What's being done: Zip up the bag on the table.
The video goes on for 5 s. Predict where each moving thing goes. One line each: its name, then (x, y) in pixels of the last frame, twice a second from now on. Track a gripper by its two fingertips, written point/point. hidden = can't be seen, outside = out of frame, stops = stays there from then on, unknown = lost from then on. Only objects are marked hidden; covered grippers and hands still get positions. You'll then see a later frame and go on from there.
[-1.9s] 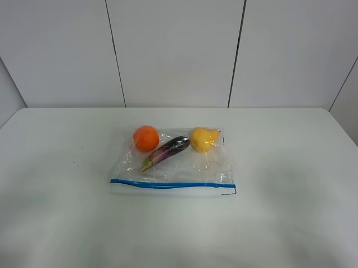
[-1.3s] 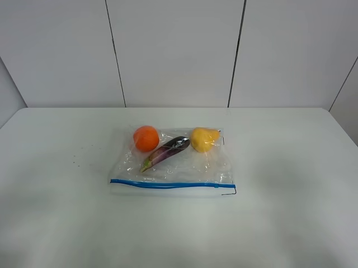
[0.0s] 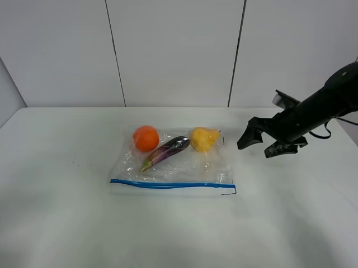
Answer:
clear zip bag with blue zipper: (173, 159) (173, 159) (173, 159) (173, 159) (173, 159) (173, 159) (173, 159) (173, 159) (172, 157) (171, 156) (170, 149)
orange: (146, 138) (146, 138) (146, 138) (146, 138) (146, 138) (146, 138) (146, 138) (146, 138) (146, 137) (147, 136) (149, 132)
right gripper: (238, 147)/(266, 156) (221, 158)/(242, 171) (222, 164)/(242, 178) (223, 164)/(241, 177) (225, 163)/(240, 176) (222, 165)/(235, 177) (215, 168)/(228, 179) (213, 172)/(224, 181) (215, 175)/(222, 180) (217, 177)/(219, 179) (212, 164)/(214, 167)

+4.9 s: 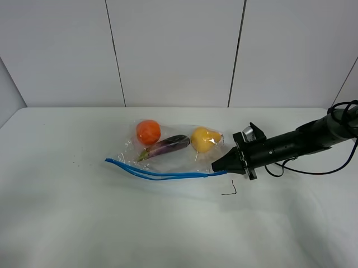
clear zip bag with blue zipper: (169, 150) (171, 141) (172, 131) stops
orange: (148, 132) (154, 128) (159, 123) stops
purple eggplant: (165, 147) (168, 141) (170, 135) (170, 135) (170, 135) (170, 135) (170, 135) (170, 135) hidden hidden (170, 135)
left gripper: outside outside outside outside outside (8, 17)/(35, 63) (100, 39)/(115, 78) (172, 89)/(181, 121) (200, 124)/(209, 153) (204, 126)/(211, 149) (207, 129)/(213, 145)
right gripper: (212, 166)/(214, 169) (212, 150)/(213, 153) (211, 135)/(212, 137) (211, 135)/(212, 137) (211, 135)/(212, 137) (211, 135)/(212, 137) (211, 132)/(211, 135) stops

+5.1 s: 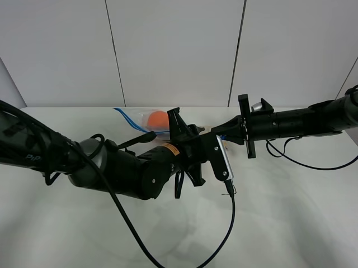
clear zip bag with blue zipper: (172, 130) (172, 130) (173, 129) (179, 126) (180, 126) (177, 127) (176, 127) stops
orange: (159, 123) (159, 123) (159, 122) (166, 118) (164, 118) (158, 120) stops
left gripper: (208, 130)/(213, 144) (209, 133)/(212, 141) (206, 133)/(208, 136) (174, 117)/(175, 120) (146, 108)/(147, 111) (127, 105)/(128, 108) (122, 105)/(123, 108) (117, 105)/(118, 107) (111, 107)/(111, 110) (105, 120)/(95, 124) (99, 133)/(79, 139)

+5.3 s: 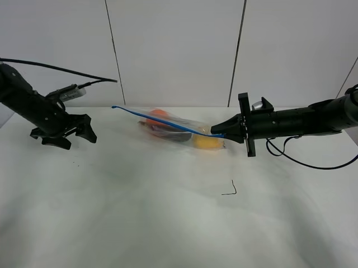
clear zip bag with blue zipper: (173, 127) (173, 127) (173, 127) (173, 127) (173, 127) (173, 127) (173, 127) (171, 135) (167, 143) (167, 151) (167, 158)
orange: (158, 121) (158, 121) (158, 121) (158, 121) (158, 121) (158, 121) (158, 121) (157, 123) (155, 125) (154, 128) (153, 132)
purple eggplant: (167, 133) (167, 133) (167, 133) (167, 133) (167, 133) (167, 133) (167, 133) (167, 136) (166, 139) (165, 143) (165, 146)
yellow pear: (208, 138) (208, 138) (208, 139) (208, 139) (208, 139) (208, 139) (208, 139) (207, 142) (207, 145) (206, 147) (205, 148)
left gripper: (95, 142)/(69, 149) (85, 145)/(55, 150) (74, 149)/(41, 151) (56, 161)/(22, 162) (24, 189)/(0, 190) outside outside outside outside outside outside
right gripper: (211, 129)/(211, 132) (211, 129)/(211, 132) (211, 129)/(211, 132) (211, 129)/(211, 132) (211, 129)/(211, 132) (211, 129)/(211, 132) (211, 129)/(211, 132) (210, 129)/(216, 143) (208, 130)/(222, 156) (233, 135)/(257, 150) (261, 139)/(295, 139)

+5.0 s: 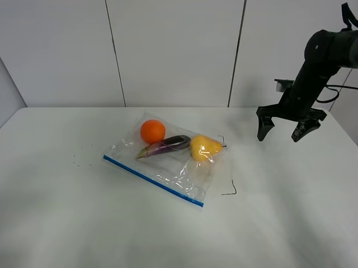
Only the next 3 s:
right gripper: (260, 140)/(294, 141) (282, 121)/(322, 119) (311, 157)/(348, 156) (340, 212)/(357, 214) (356, 220)/(357, 222) outside outside

